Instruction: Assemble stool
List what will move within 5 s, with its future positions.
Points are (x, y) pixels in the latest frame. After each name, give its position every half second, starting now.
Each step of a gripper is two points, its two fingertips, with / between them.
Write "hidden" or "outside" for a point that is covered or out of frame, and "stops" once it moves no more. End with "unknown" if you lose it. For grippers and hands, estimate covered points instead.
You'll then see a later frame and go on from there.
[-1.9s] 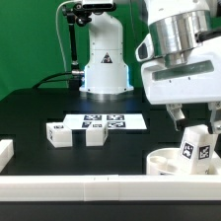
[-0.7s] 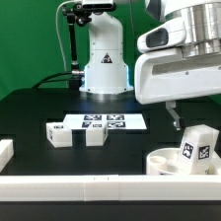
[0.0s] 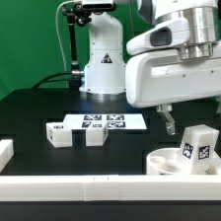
white stool leg with tags: (197, 151) (197, 151) (197, 151) (197, 151) (197, 151) (197, 150) (196, 149) (194, 148) (189, 148) stops
gripper: (179, 132)/(216, 125) (192, 132)/(214, 125) (197, 134)/(202, 128) (202, 140)/(194, 132) (206, 142)/(186, 135) (202, 142)/(185, 136) (199, 140)/(187, 136) (196, 140)/(190, 136) (183, 140)/(190, 136) (180, 140)/(195, 137) (178, 140)/(198, 137)

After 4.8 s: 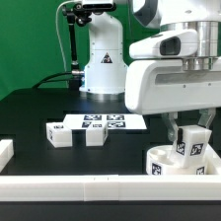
white stool leg with tags: (191, 147) (184, 148) (176, 149) (173, 149) stops
gripper: (179, 139)/(197, 137) (175, 141)/(197, 139) (166, 141)/(189, 142) (151, 134)/(191, 133) (96, 115)/(135, 115) (98, 116)/(137, 116) (76, 125)/(113, 126) (72, 126)/(108, 126) (79, 126)/(113, 127) (75, 127)/(108, 128) (78, 129)/(111, 131)

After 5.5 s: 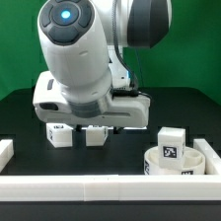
white stool leg with tags: (97, 133) (97, 133) (97, 133) (97, 133) (98, 133) (101, 115) (103, 110) (114, 103) (114, 112) (129, 114) (135, 117)
gripper: (81, 130)/(113, 131) (82, 135)/(113, 136) (83, 135)/(114, 135) (84, 138)/(113, 137) (90, 138)/(106, 138) (93, 122)/(109, 122) (94, 116)/(111, 115) (103, 108)/(121, 108) (105, 110)/(122, 110) (121, 108)/(140, 107) (124, 105)/(143, 104)

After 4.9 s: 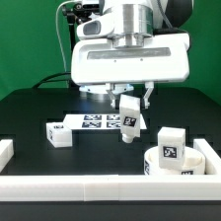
white stool leg with tags: (172, 149) (172, 149) (172, 149) (170, 150) (169, 151) (167, 152) (167, 152) (167, 152) (168, 151) stops
white stool leg with tags: (130, 118) (152, 113) (175, 109) (182, 113) (185, 119) (188, 123) (191, 125) (201, 125) (202, 127) (199, 129) (197, 132)
gripper: (121, 108)/(140, 108) (146, 98)/(166, 96) (156, 101)/(176, 99) (194, 103)/(215, 101) (188, 106)/(209, 104) (176, 113)/(198, 110) (182, 114)/(203, 111) (190, 112)/(210, 110) (192, 117)/(212, 114) (188, 119)/(209, 117) (188, 120)/(208, 117)

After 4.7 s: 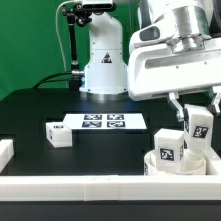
white stool leg with tags: (169, 151) (169, 150) (168, 151) (160, 152) stops
round white stool seat: (175, 166) (173, 165) (172, 166) (164, 166) stops
white stool leg with tags: (198, 130) (197, 133) (195, 135) (187, 135) (182, 137) (179, 137) stops
gripper: (188, 119)/(209, 117) (187, 122)/(207, 119) (185, 124)/(205, 121) (177, 124)/(197, 122) (173, 125)/(201, 122) (164, 117)/(206, 112) (170, 105)/(213, 99) (171, 107)/(214, 100) (175, 109)/(216, 101) (176, 111)/(216, 101) (177, 114)/(211, 103)

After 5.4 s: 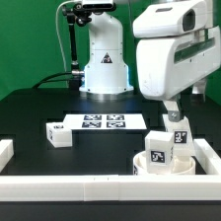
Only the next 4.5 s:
white stool leg with tags: (160, 153) (160, 153) (160, 153) (159, 153) (157, 152) (156, 152) (154, 150) (153, 149) (154, 149) (158, 149)
round white stool seat: (164, 167) (164, 167) (164, 167) (164, 167) (165, 167) (165, 167) (167, 166) (168, 166) (169, 166) (172, 166)
white stool leg with tags: (179, 137) (179, 137) (179, 137) (179, 137) (179, 138) (179, 139) (183, 139) (186, 139) (189, 138) (191, 138)
gripper: (179, 118)/(198, 105) (179, 123)/(181, 110) (182, 125)/(175, 113) (182, 130)/(175, 118) (179, 129)/(176, 122) (177, 129)/(178, 122) (176, 128)/(188, 123) (176, 127)/(194, 123) (176, 126)/(198, 124) (180, 125)/(202, 125)

